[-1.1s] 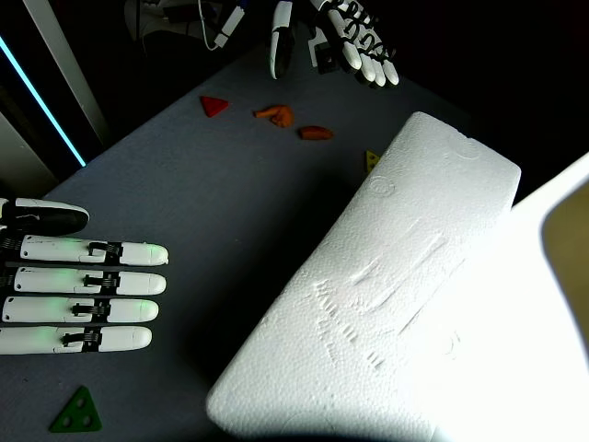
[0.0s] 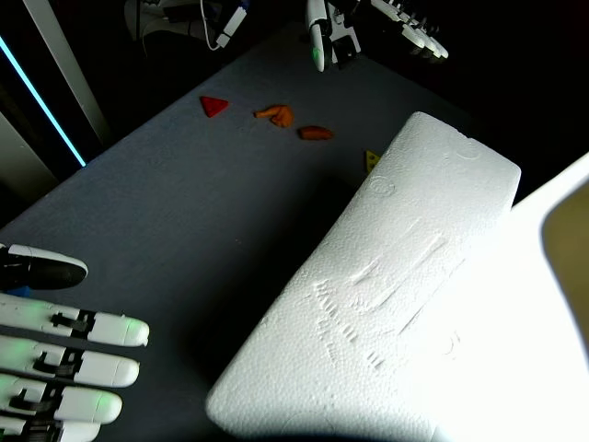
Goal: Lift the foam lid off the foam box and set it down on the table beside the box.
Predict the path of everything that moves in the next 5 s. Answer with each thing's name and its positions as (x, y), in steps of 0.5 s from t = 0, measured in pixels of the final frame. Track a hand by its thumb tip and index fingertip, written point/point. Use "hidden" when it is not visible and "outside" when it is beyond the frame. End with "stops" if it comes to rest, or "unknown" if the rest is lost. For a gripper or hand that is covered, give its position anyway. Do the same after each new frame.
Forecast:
white foam lid: (384, 295) (384, 295) (384, 295) (384, 295) (384, 295) (385, 294) (386, 293) (387, 290) (385, 284) (370, 260) (355, 237)
left robot hand: (87, 271)/(148, 333) (121, 333)/(180, 430) (154, 344)/(207, 435) (187, 355)/(234, 440) (203, 361)/(239, 440) (220, 356)/(246, 440) (237, 349)/(265, 440) (239, 348)/(269, 440) (234, 341)/(270, 440) (199, 309)/(260, 432) (164, 277)/(251, 424)
right robot hand: (321, 71)/(423, 47) (343, 97)/(447, 83) (356, 112)/(460, 102) (368, 128)/(473, 120) (373, 136)/(478, 132) (378, 144)/(485, 141) (381, 152)/(488, 148) (380, 153)/(485, 146) (379, 148)/(481, 137) (373, 121)/(474, 103) (366, 95)/(467, 70)

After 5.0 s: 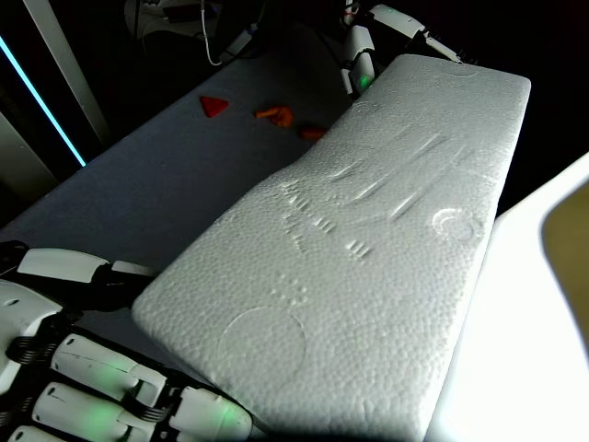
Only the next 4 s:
white foam lid: (355, 237) (314, 215) (272, 193) (240, 202) (216, 220) (220, 234) (230, 247) stops
left robot hand: (164, 277)/(251, 424) (122, 247)/(197, 369) (80, 216)/(142, 314) (63, 224)/(113, 315) (51, 243)/(91, 327) (56, 257)/(94, 341) (65, 269)/(103, 357) (70, 238)/(123, 307) (121, 193)/(197, 225)
right robot hand: (366, 95)/(467, 70) (342, 76)/(439, 54) (319, 57)/(410, 39) (290, 64)/(377, 56) (262, 81)/(345, 85) (264, 89)/(346, 101) (274, 95)/(356, 113) (285, 75)/(376, 80) (276, 78)/(370, 81)

